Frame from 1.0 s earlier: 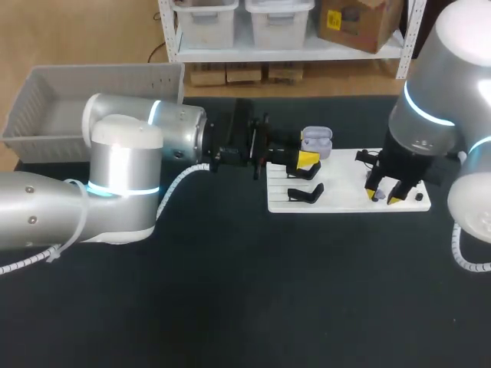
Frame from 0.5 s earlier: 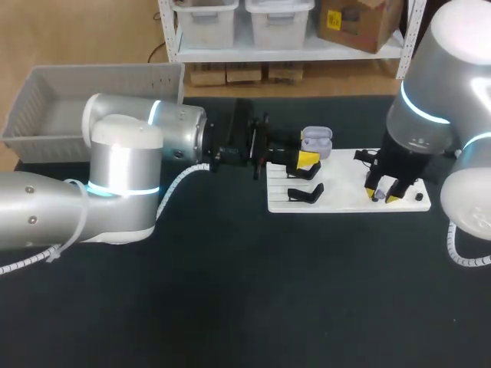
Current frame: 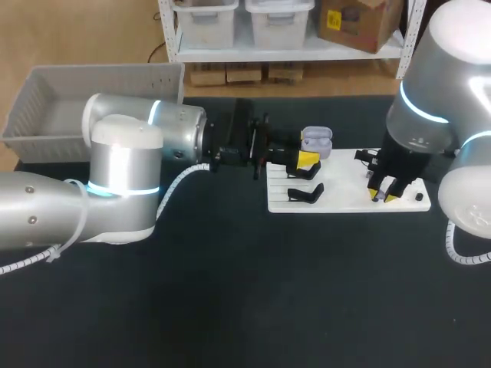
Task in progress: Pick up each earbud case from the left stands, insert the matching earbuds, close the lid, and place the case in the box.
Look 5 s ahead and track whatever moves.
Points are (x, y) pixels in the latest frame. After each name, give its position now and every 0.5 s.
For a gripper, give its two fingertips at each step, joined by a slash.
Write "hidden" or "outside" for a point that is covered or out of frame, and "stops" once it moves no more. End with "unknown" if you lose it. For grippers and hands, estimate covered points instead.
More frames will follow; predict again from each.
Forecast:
purple earbud: (380, 195) (384, 189) (388, 173) (377, 157) (359, 148) (341, 142) (327, 139) (318, 137) (312, 135) stops
robot's right gripper: (377, 196)/(385, 199) (378, 192)/(387, 195) (388, 174)/(398, 175) (373, 157)/(383, 156) (342, 147)/(352, 144) (326, 142)/(336, 138) (323, 140)/(332, 137) (311, 137)/(321, 134) (307, 138)/(316, 135) stops

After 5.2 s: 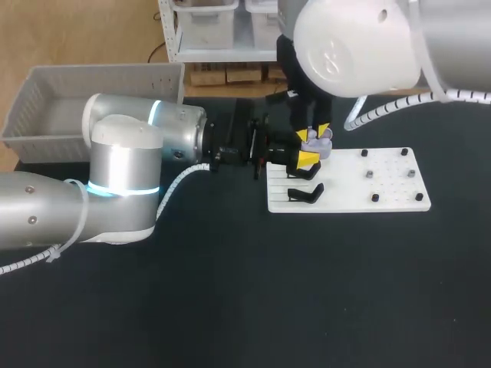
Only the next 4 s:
purple earbud case: (317, 143) (317, 143) (317, 143) (317, 143) (317, 143) (317, 143) (316, 142) (309, 137) (303, 132)
robot's right gripper: (307, 138)/(316, 136) (308, 139)/(317, 136) (307, 140)/(316, 138) (297, 138)/(321, 131) (304, 113)/(356, 110) (323, 104)/(374, 110) (321, 121)/(370, 126) (321, 136)/(372, 137) (338, 110)/(392, 112)

